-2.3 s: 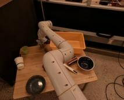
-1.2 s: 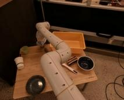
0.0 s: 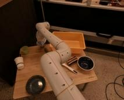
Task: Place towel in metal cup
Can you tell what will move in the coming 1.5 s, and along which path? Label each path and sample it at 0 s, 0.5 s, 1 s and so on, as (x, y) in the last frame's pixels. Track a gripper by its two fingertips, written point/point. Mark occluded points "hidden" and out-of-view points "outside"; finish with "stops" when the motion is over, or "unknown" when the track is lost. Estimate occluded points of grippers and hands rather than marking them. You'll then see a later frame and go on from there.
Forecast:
robot's right gripper: (38, 40)/(40, 40) (37, 40)/(41, 40) (34, 41)/(44, 39) (33, 40)/(44, 37)

